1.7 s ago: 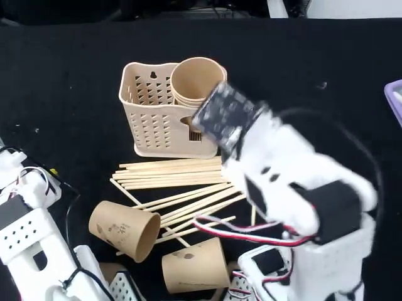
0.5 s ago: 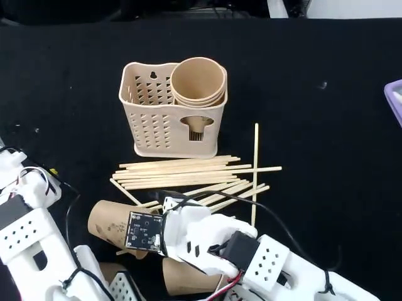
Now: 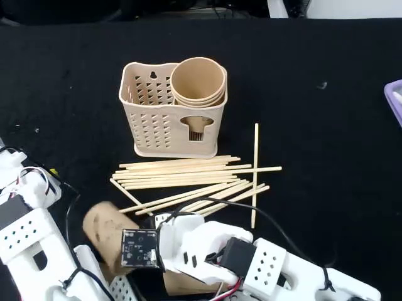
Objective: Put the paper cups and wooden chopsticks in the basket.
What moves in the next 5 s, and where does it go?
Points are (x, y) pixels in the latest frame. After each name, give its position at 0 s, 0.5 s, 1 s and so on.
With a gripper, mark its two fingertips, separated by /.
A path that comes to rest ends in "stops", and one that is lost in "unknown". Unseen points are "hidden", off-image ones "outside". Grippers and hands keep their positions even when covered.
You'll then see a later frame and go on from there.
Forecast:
brown paper cup: (114, 238) (140, 181) (166, 125) (193, 68) (189, 70) (188, 71) (193, 76) (197, 80) stops
wooden chopstick: hidden hidden hidden (182, 256) (182, 256) (182, 256) (182, 256) (182, 256) (180, 253) (179, 248) (178, 247)
left gripper: (53, 171)/(44, 173) (53, 171)/(44, 173) (53, 171)/(44, 173) (53, 171)/(44, 173) (53, 171)/(44, 173) (53, 171)/(44, 173) (53, 171)/(44, 173) (51, 168)/(42, 170) (87, 176)/(75, 170) (149, 198)/(131, 178) (206, 236)/(181, 208)
right gripper: (134, 251)/(137, 243) (161, 186)/(166, 179) (189, 122)/(195, 115) (217, 58)/(224, 50) (212, 65)/(220, 58) (210, 64)/(218, 57) (208, 57)/(224, 49) (214, 62)/(238, 51) (284, 103)/(308, 97) (371, 150)/(393, 154) outside

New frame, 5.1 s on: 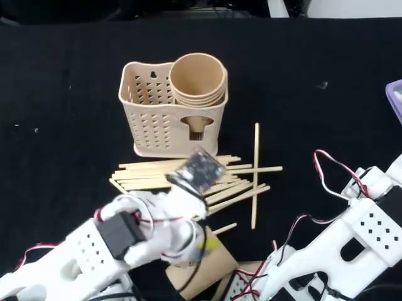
brown paper cup: (202, 264) (200, 269) (191, 275) (165, 279) (156, 271) (153, 268) (154, 269) (155, 270) (154, 266) (150, 258) (149, 257)
left gripper: (217, 243)/(192, 214) (222, 243)/(196, 218) (218, 247)/(197, 227) (185, 250)/(176, 237) (156, 236)/(151, 223) (145, 240)/(142, 223) (150, 249)/(148, 229) (155, 259)/(154, 235) (152, 258)/(152, 237) (148, 249)/(149, 235) (141, 230)/(141, 219)

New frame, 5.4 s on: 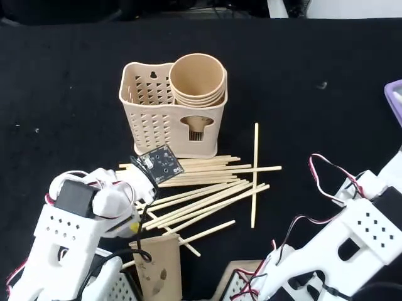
brown paper cup: (158, 270) (163, 277) (167, 285) (176, 287) (183, 282) (180, 279) (168, 263) (169, 255) (194, 260) (208, 263) (211, 264)
left gripper: (139, 228)/(133, 212) (149, 257)/(148, 239) (158, 284)/(161, 265) (167, 291)/(170, 278) (171, 276)/(172, 264) (171, 266)/(170, 254) (166, 251)/(165, 241) (161, 224)/(157, 212) (174, 214)/(163, 197) (174, 213)/(158, 195) (160, 209)/(140, 193)

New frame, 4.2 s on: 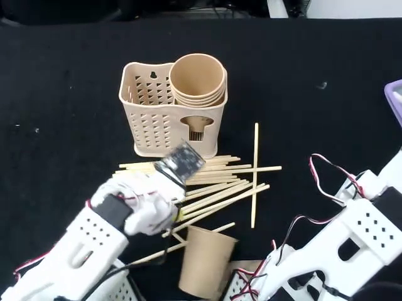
brown paper cup: (207, 263) (210, 263) (212, 264) (212, 264) (206, 268) (195, 276) hidden (160, 297) (162, 291) (168, 281) (175, 272)
left gripper: (182, 216)/(168, 196) (168, 212)/(151, 194) (154, 207)/(133, 192) (132, 188)/(107, 182) (109, 171)/(81, 171) (103, 168)/(75, 169) (103, 168)/(74, 169) (82, 167)/(57, 171) (69, 166)/(45, 172) stops
right gripper: outside outside (242, 210)/(256, 193) (223, 228)/(235, 208) (210, 240)/(219, 219) (191, 251)/(198, 231) (180, 281)/(182, 261) (172, 289)/(171, 272) (165, 273)/(165, 261) (165, 259)/(166, 250) (168, 248)/(170, 240)

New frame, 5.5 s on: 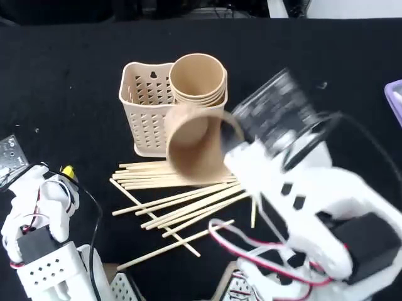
brown paper cup: (202, 144) (204, 51) (200, 59) (196, 68) (194, 72) (195, 74) stops
wooden chopstick: (215, 211) (215, 211) (215, 211) (215, 211) (215, 211) (215, 211) (215, 211) (218, 216) (217, 227) (212, 213) (184, 135)
wooden chopstick: (211, 206) (211, 206) (211, 206) (211, 206) (211, 206) (211, 206) (211, 206) (213, 209) (215, 223) (211, 210) (185, 133)
wooden chopstick: (176, 245) (176, 245) (176, 245) (176, 245) (176, 245) (176, 245) (176, 245) (177, 252) (179, 261) stops
wooden chopstick: (255, 176) (255, 176) (255, 176) (255, 176) (255, 176) (255, 176) (255, 176) (257, 178) (259, 182) (263, 188) hidden
wooden chopstick: (231, 172) (231, 172) (231, 172) (231, 172) (231, 172) (231, 172) (231, 172) (232, 173) (232, 176) (234, 169) (219, 155)
right gripper: (224, 127)/(234, 119) (227, 43)/(239, 36) (223, 50)/(233, 44) (218, 58)/(227, 52) (214, 98)/(223, 87) (208, 159)/(219, 140) (203, 220)/(216, 193) (206, 244)/(217, 208) (208, 236)/(213, 219) (201, 215)/(204, 205) (177, 135)/(184, 128)

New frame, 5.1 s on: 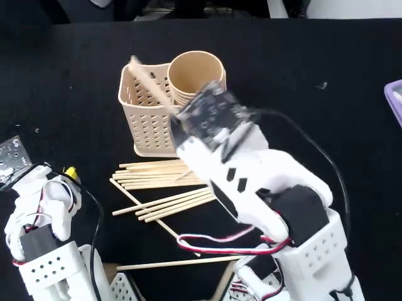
wooden chopstick: (177, 117) (148, 66) (132, 52) (138, 80) (141, 97) stops
wooden chopstick: (179, 114) (151, 64) (135, 51) (144, 80) (147, 98) (144, 99) stops
wooden chopstick: (155, 218) (155, 218) (155, 218) (155, 218) (155, 218) (155, 218) (155, 218) (155, 218) (156, 225) (157, 231) (148, 246)
left gripper: (72, 167)/(47, 172) (72, 167)/(47, 172) (72, 167)/(47, 172) (73, 168)/(48, 173) (73, 169)/(49, 173) (73, 169)/(49, 173) (73, 169)/(49, 173) (36, 168)/(14, 180) (35, 168)/(13, 180) stops
right gripper: (172, 117)/(180, 110) (138, 57)/(148, 51) (125, 50)/(135, 44) (144, 84)/(159, 76) (166, 169)/(181, 152) (179, 247)/(188, 223) (171, 260)/(177, 231) (175, 252)/(182, 227) (180, 247)/(185, 230) (186, 241)/(188, 232) (183, 254)/(185, 243)

